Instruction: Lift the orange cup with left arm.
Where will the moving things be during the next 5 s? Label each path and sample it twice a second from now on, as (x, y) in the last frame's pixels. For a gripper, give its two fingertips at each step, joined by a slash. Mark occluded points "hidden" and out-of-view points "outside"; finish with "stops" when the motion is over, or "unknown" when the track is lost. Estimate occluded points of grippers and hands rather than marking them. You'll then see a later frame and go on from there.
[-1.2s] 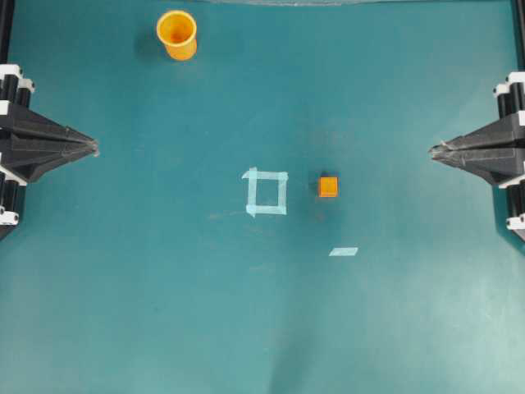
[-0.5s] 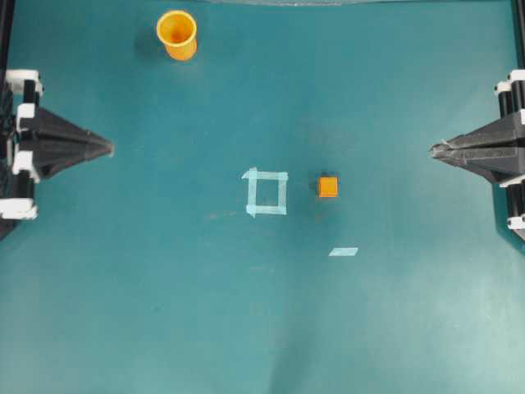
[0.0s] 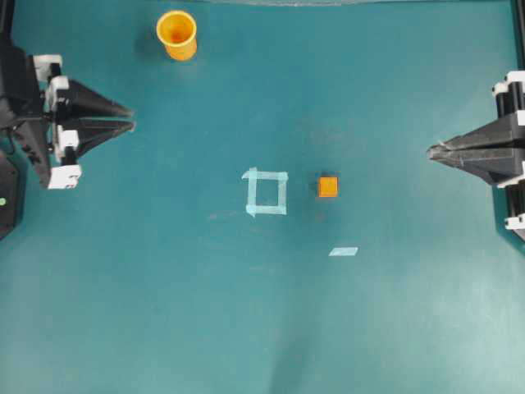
orange cup: (177, 35) (177, 35) (177, 35) (177, 35) (178, 35) (183, 33) (184, 32) (184, 30) (178, 30) (174, 18) (174, 5)
left gripper: (133, 112)/(135, 126) (134, 73)/(150, 109) (141, 61)/(161, 94) (148, 49)/(171, 78) (156, 38)/(183, 64) (169, 33)/(197, 60) (177, 31)/(204, 55) (179, 32)/(202, 53) (174, 33)/(197, 53) (170, 22)/(193, 41) (170, 7)/(193, 25)
right gripper: (427, 150)/(429, 157) (423, 152)/(425, 158) (420, 153)/(421, 159) (417, 154)/(418, 160) (414, 155)/(414, 161) (409, 157)/(410, 163) (406, 159)/(407, 165) (403, 160)/(404, 167) (402, 163)/(403, 169) stops

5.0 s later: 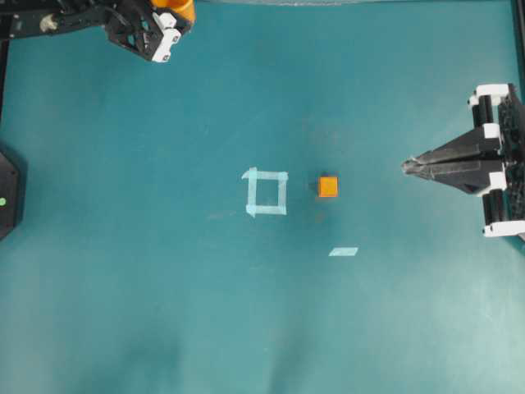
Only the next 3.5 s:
left gripper: (170, 7)/(193, 25) (166, 1)/(188, 13) (164, 0)/(186, 5) (158, 0)/(181, 2) (152, 0)/(174, 0) stops

